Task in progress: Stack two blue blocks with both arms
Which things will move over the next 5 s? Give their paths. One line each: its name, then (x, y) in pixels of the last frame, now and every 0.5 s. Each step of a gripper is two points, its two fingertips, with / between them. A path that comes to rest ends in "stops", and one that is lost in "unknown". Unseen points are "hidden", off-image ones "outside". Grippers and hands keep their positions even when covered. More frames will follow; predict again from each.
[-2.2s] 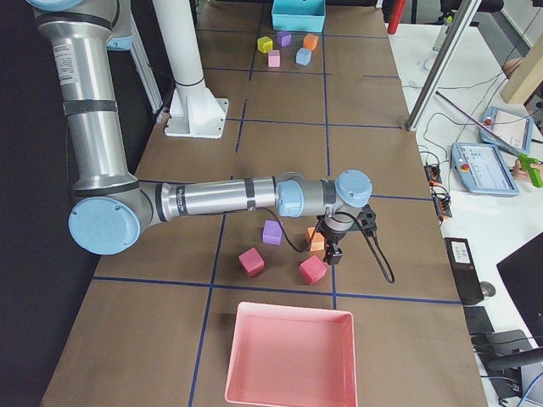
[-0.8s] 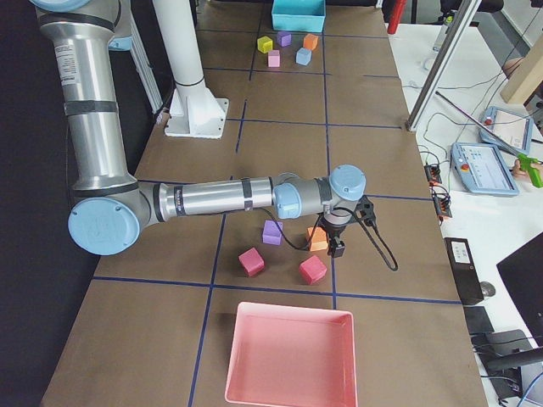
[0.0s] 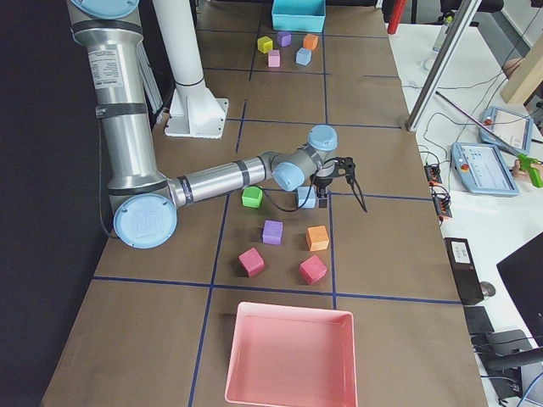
light blue block: (306, 198) (306, 198) (308, 192) (311, 173) (312, 156) (305, 140) (299, 125) (296, 118) stops
robot's left gripper: outside outside outside outside outside outside outside outside outside outside (303, 7)/(299, 13)
robot's right gripper: (320, 186)/(322, 207) (308, 183)/(310, 202) (303, 189)/(305, 207) (307, 183)/(309, 194) (309, 136)/(310, 147) (301, 110)/(300, 119) (297, 112)/(296, 120) (294, 114)/(293, 122) (292, 115)/(292, 122) (292, 108)/(290, 121) (295, 100)/(293, 116)

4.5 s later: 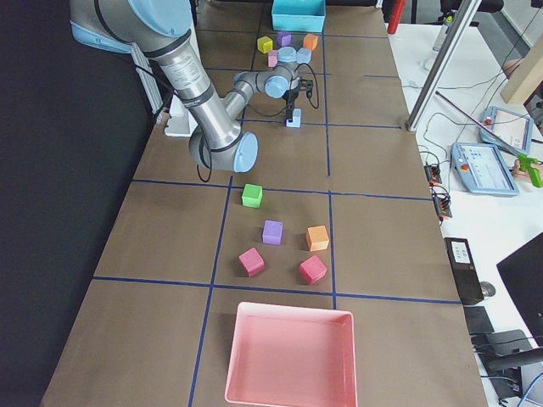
robot's left gripper: outside (303, 6)/(299, 12) (305, 26)/(299, 31) (308, 38)/(301, 44) (308, 44)/(300, 51) (307, 47)/(300, 54) (306, 51)/(299, 57) (305, 53)/(298, 59) (309, 57)/(305, 61) (310, 76)/(308, 81) (303, 90)/(301, 95)
robot's right gripper: (292, 109)/(290, 121) (295, 100)/(293, 116) (300, 120)/(298, 138) (298, 131)/(297, 149) (298, 133)/(297, 150) stops

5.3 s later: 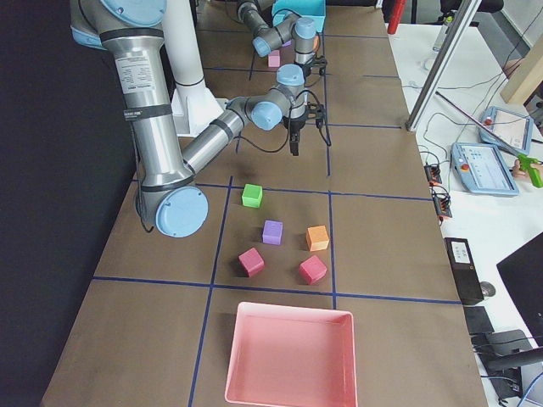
robot's left gripper: (300, 95)/(298, 101) (297, 99)/(296, 106) (295, 103)/(295, 110) (296, 104)/(295, 110) (295, 104)/(294, 111) (295, 104)/(294, 111) (293, 105)/(293, 112) (292, 105)/(291, 113) (292, 100)/(290, 112) (291, 80)/(287, 91) (296, 41)/(289, 51)
robot's right gripper: (297, 137)/(296, 155) (296, 140)/(295, 158) (297, 141)/(296, 159) (297, 141)/(296, 159) (297, 141)/(296, 160) (297, 141)/(296, 160) (297, 141)/(296, 159) (297, 141)/(296, 159) (297, 141)/(296, 159) (297, 142)/(296, 160) (301, 148)/(300, 168)

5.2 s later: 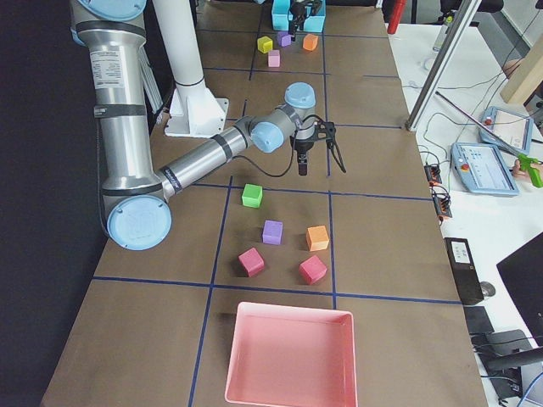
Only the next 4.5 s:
robot's left gripper: (300, 30)/(292, 40) (312, 7)/(305, 15) outside outside outside outside outside outside outside outside
robot's right gripper: (303, 154)/(303, 175) (304, 178)/(306, 202) (296, 197)/(299, 222) (295, 209)/(299, 235) (295, 219)/(299, 245) (303, 221)/(308, 249) (310, 226)/(316, 254) (320, 231)/(326, 259) (321, 232)/(326, 260) (336, 218)/(343, 247)

